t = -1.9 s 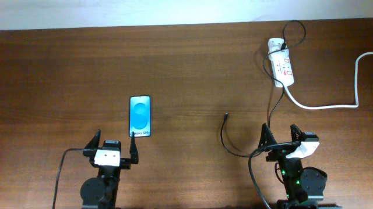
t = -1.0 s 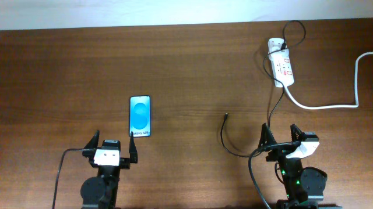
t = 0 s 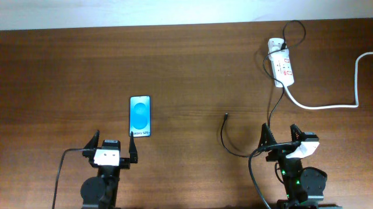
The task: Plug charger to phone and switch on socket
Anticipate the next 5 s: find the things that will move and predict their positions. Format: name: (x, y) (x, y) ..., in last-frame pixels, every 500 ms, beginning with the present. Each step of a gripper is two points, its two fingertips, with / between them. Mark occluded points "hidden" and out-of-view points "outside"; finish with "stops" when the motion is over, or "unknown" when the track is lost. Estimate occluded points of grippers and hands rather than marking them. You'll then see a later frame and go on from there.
robot's left gripper: (99, 131)/(131, 132) (99, 131)/(131, 132) (99, 130)/(131, 132) (100, 134)/(131, 135) (97, 125)/(130, 128) (106, 106)/(138, 109) (119, 104)/(147, 105) (118, 110)/(145, 108) (118, 112)/(145, 109) (126, 105)/(152, 105) (125, 112)/(151, 110)

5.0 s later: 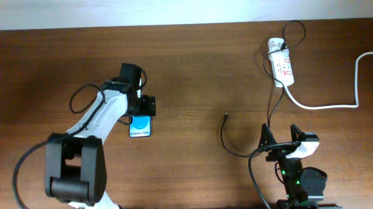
blue-screen smartphone: (140, 116) (140, 116) (140, 116) (140, 116) (139, 116) (139, 117) (138, 113) (135, 109) (129, 104) (120, 110) (127, 115)
robot's left gripper: (125, 112)/(151, 110) (126, 115)/(152, 114) (127, 114)/(152, 112) (127, 116)/(153, 114) (127, 116)/(152, 114) (131, 116)/(149, 114) (129, 118)/(148, 117) (125, 105)/(146, 104) (119, 103)/(141, 101) (108, 108)/(134, 106) (118, 115)/(143, 112)

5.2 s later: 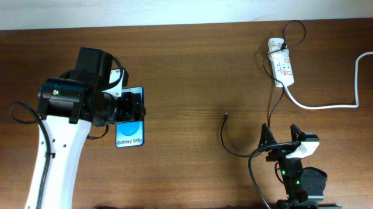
blue-screen smartphone: (129, 117) (136, 117) (146, 117) (154, 115) (158, 115) (157, 115) (157, 115) (154, 115) (146, 113) (137, 111) (133, 106)
robot's left gripper: (119, 115)/(143, 111) (126, 116)/(149, 110) (139, 119)/(160, 110) (149, 120)/(167, 106) (153, 120)/(171, 106) (153, 120)/(171, 106) (153, 122)/(170, 108) (152, 114)/(170, 101) (137, 104)/(157, 95) (129, 110)/(151, 103) (121, 109)/(144, 101)
robot's right gripper: (264, 125)/(291, 125) (264, 125)/(291, 125) (264, 125)/(291, 125) (264, 125)/(291, 125) (264, 125)/(291, 125) (264, 125)/(291, 125) (264, 125)/(291, 125) (264, 125)/(291, 125) (264, 125)/(291, 125) (262, 125)/(288, 125) (231, 157)/(238, 147)

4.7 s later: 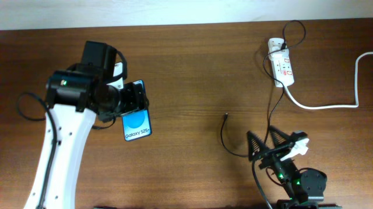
blue-screen smartphone: (133, 110) (132, 103) (133, 95) (135, 96) (136, 96) (137, 96) (138, 95) (138, 93) stops
robot's left gripper: (124, 110)/(147, 103) (122, 105)/(144, 95) (124, 98)/(144, 86) (126, 99)/(146, 86) (127, 99)/(147, 86) (129, 100)/(148, 86) (130, 98)/(148, 82) stops
robot's right gripper: (249, 133)/(269, 127) (230, 163)/(234, 153) (232, 161)/(236, 148) (235, 176)/(242, 161) (247, 178)/(268, 165) (239, 150)/(255, 139) (229, 139)/(239, 129) (173, 129)/(187, 115) (156, 113)/(169, 105) (143, 102)/(155, 97) (140, 97)/(148, 94)

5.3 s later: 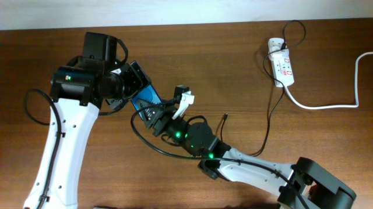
blue-screen smartphone: (138, 91) (137, 91) (137, 91) (136, 91) (135, 91) (136, 91) (143, 94) (167, 125) (182, 130) (173, 117) (169, 121)
robot's left gripper: (130, 95)/(148, 80) (130, 95)/(148, 80) (130, 95)/(148, 80) (130, 95)/(148, 80) (128, 97)/(147, 79) (127, 95)/(149, 75) (115, 100)/(143, 83) (85, 114)/(119, 97) (81, 120)/(116, 103) (66, 158)/(102, 140) (89, 166)/(115, 145)
robot's right gripper: (138, 100)/(146, 97) (141, 98)/(146, 97) (143, 99)/(145, 98) (144, 98)/(144, 98) (143, 99)/(143, 99) (142, 99)/(142, 99) (153, 100)/(153, 100) (173, 127)/(174, 127) (196, 137)/(196, 137) (179, 119)/(179, 119) (176, 126)/(176, 126)

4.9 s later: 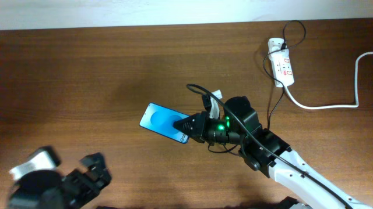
blue-screen smartphone: (167, 123) (175, 111) (172, 106) (168, 101) (166, 99) (165, 98) (160, 99) (153, 100) (145, 101) (145, 108) (146, 115)
robot's left gripper: (71, 176)/(101, 154) (123, 146)/(138, 125) (146, 125)/(149, 101) (165, 106)/(167, 90) (163, 100)/(163, 91) (162, 98)/(163, 92) (162, 95)/(162, 94) (162, 96)/(162, 95) (147, 95)/(147, 95) (140, 111)/(140, 110) (147, 116)/(147, 116)
robot's right gripper: (175, 125)/(176, 125) (183, 113)/(183, 113) (176, 104)/(176, 105) (173, 102)/(173, 102) (173, 102)/(173, 102) (172, 102)/(172, 103) (171, 102)/(171, 102) (170, 100)/(170, 108) (171, 101)/(174, 120) (179, 113)/(195, 129) (189, 110)/(209, 120)

